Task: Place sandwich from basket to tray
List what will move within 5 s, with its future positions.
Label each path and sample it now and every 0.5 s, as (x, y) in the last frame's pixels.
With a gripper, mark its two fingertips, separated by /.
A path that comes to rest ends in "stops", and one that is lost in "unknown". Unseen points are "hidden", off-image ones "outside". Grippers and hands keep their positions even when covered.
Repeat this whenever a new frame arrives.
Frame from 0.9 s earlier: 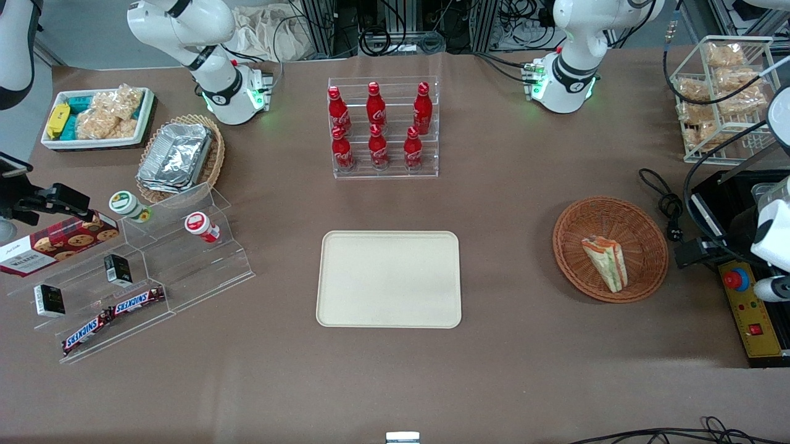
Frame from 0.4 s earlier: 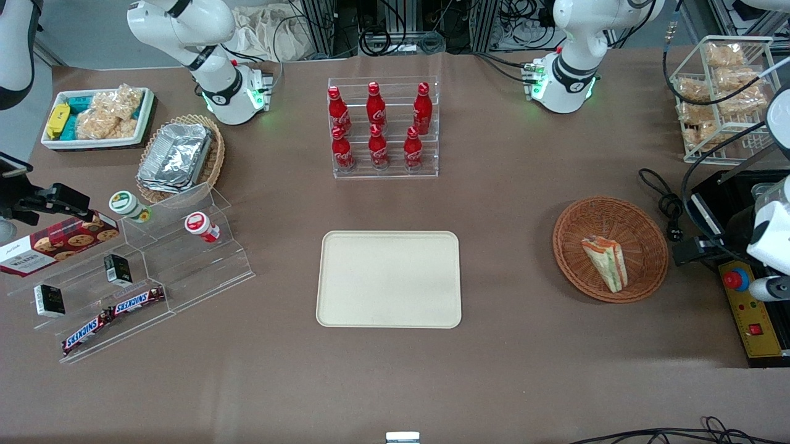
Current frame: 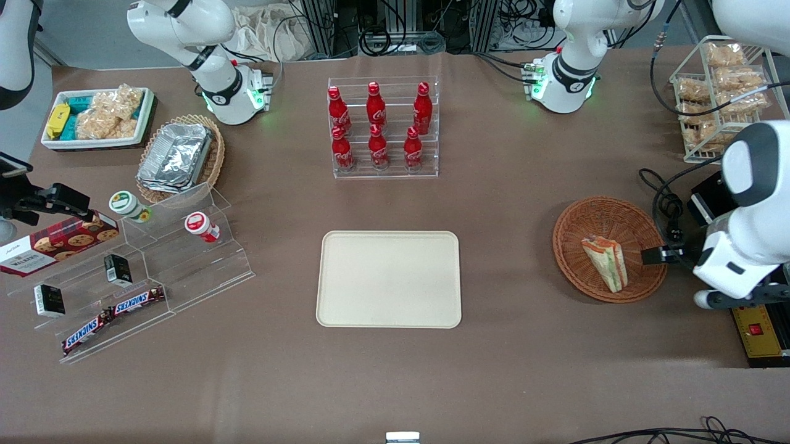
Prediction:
wrapped triangular sandwich: (606, 263) (606, 263) (606, 263) (606, 263) (636, 255) (586, 259) hidden hidden (436, 282) stops
gripper: (647, 268)/(692, 262) (615, 275)/(650, 264) (598, 271)/(629, 259) (601, 267)/(616, 261) (629, 257)/(637, 255) (598, 254)/(605, 253) (469, 274)/(475, 275) (434, 280)/(440, 281) (427, 280)/(446, 281) (462, 283)/(502, 279) (576, 266)/(627, 267)

